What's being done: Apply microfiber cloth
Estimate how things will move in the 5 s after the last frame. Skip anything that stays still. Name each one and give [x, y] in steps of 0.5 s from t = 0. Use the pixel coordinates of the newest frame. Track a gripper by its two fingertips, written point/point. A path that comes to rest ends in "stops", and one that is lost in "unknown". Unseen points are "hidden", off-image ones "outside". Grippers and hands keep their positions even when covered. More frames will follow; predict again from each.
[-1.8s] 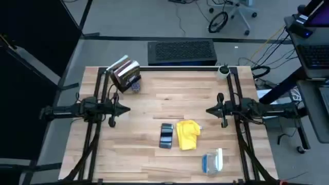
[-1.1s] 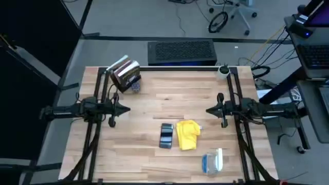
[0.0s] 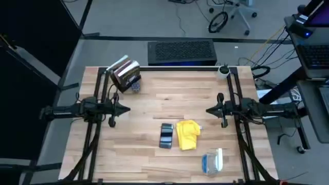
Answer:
left gripper: [130, 108]/[130, 109] [130, 108]/[130, 109] [130, 108]/[130, 109] [130, 103]/[130, 105] [130, 98]/[130, 100] [131, 99]/[131, 101] [131, 100]/[131, 101] [132, 102]/[132, 103] [133, 104]/[133, 105] [134, 112]/[134, 113] [136, 118]/[136, 119]
right gripper: [206, 110]/[206, 111] [206, 110]/[206, 111] [206, 110]/[206, 111] [206, 110]/[206, 111] [201, 108]/[201, 109] [190, 102]/[190, 104] [179, 97]/[179, 98] [171, 118]/[173, 123] [163, 133]/[167, 142] [161, 135]/[165, 143] [161, 135]/[163, 144]

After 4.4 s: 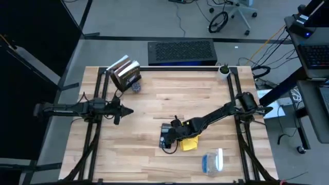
smartphone: [166, 136] [164, 136] [164, 136] [165, 136] [166, 136] [166, 135] [165, 134] [165, 127] [173, 99] [168, 92] [164, 94]
left gripper: [134, 110]/[134, 112] [134, 117]/[134, 118] [141, 123]/[141, 124] [152, 131]/[151, 132] [161, 138]/[161, 139] [163, 139]/[162, 140] [162, 138]/[162, 140] [159, 132]/[159, 134] [159, 108]/[159, 111] [165, 95]/[167, 103] [169, 95]/[171, 102]
right gripper: [161, 135]/[165, 143] [161, 135]/[163, 144] [161, 135]/[163, 144] [161, 135]/[164, 145] [161, 136]/[164, 145] [161, 138]/[164, 145] [162, 140]/[164, 144] [165, 134]/[166, 136] [175, 104]/[176, 106] [170, 96]/[170, 98] [166, 96]/[166, 98]

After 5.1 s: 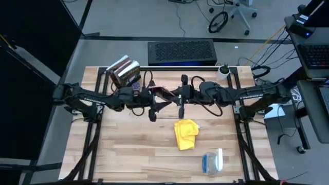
smartphone: [163, 94] [161, 96] [163, 101] [163, 105] [162, 110] [161, 112] stops
clear spray bottle: [212, 162] [212, 162] [212, 162] [212, 162] [212, 162] [212, 162] [210, 162] [207, 156] [206, 145] [205, 140] [205, 140]
left gripper: [170, 95]/[172, 102] [169, 99]/[169, 102] [173, 103]/[173, 105] [173, 109]/[172, 110] [172, 114]/[171, 116] [171, 116]/[171, 118] stops
right gripper: [165, 96]/[165, 98] [163, 97]/[163, 101] [181, 94]/[181, 103] [204, 118]/[204, 128] [227, 143]/[227, 154] [227, 167]/[229, 176] [214, 181]/[217, 184] [205, 173]/[206, 181] [206, 159]/[204, 170] [216, 151]/[214, 163] [222, 136]/[219, 148]

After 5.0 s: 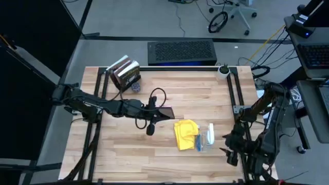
smartphone: [161, 113] [161, 113] [162, 111] [162, 109] [162, 108] [162, 108] [169, 106] [177, 104] [185, 103] [194, 104] [203, 104]
left gripper: [171, 117]/[171, 118] [171, 117]/[171, 118] [171, 115]/[171, 117] [171, 114]/[171, 115] [171, 113]/[171, 115] [171, 113]/[171, 115] [177, 111]/[177, 113] [185, 108]/[185, 110] [193, 108]/[192, 109] [201, 108]/[200, 109] [209, 108]/[208, 109]
right gripper: [222, 136]/[219, 148] [221, 133]/[217, 149] [220, 128]/[218, 144] [220, 123]/[218, 140] [218, 127]/[216, 145] [212, 128]/[210, 145] [208, 126]/[205, 143] [204, 125]/[201, 142] [203, 126]/[201, 141] [203, 127]/[201, 140] [203, 128]/[202, 139]

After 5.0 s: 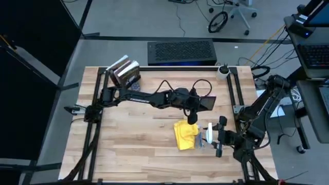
smartphone: [203, 104] [202, 104] [202, 104] [202, 104] [202, 104] [202, 104] [194, 105] [182, 107] [170, 132] [163, 130] [160, 128]
clear spray bottle: [205, 138] [206, 139] [208, 140] [205, 140] [210, 139] [212, 137] stops
left gripper: [209, 108]/[208, 109] [208, 108]/[208, 109] [208, 108]/[208, 109] [208, 108]/[207, 109] [208, 108]/[207, 109] [208, 108]/[207, 109] [198, 109]/[197, 111] [181, 112]/[181, 113] [169, 138]/[168, 139] [163, 136]/[162, 137] [159, 134]/[158, 136]
right gripper: [203, 128]/[202, 139] [203, 128]/[202, 141] [204, 127]/[202, 143] [206, 126]/[207, 144] [212, 127]/[211, 144] [220, 127]/[219, 143] [222, 130]/[224, 145] [222, 135]/[227, 150] [211, 118]/[213, 139] [183, 118]/[183, 135] [167, 120]/[165, 134]

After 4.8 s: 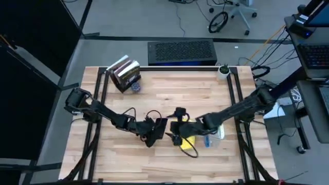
yellow microfiber cloth: [186, 135] [186, 135] [186, 135] [186, 135] [186, 135] [186, 135] [186, 135] [186, 135] [184, 136] [181, 136] [179, 137]
left gripper: [159, 135]/[158, 136] [159, 134]/[158, 136] [159, 132]/[160, 138] [156, 130]/[158, 136] [156, 131]/[158, 135] [156, 131]/[158, 136] [156, 132]/[158, 137] [155, 133]/[157, 137] [155, 133]/[156, 137] [161, 118]/[159, 126] [161, 120]/[159, 128]
right gripper: [166, 117]/[165, 133] [168, 123]/[166, 137] [168, 125]/[166, 138] [168, 126]/[166, 137] [167, 126]/[165, 137] [166, 127]/[164, 137] [166, 126]/[165, 137] [177, 128]/[180, 140] [174, 134]/[177, 143] [172, 137]/[174, 143] [171, 139]/[172, 142]

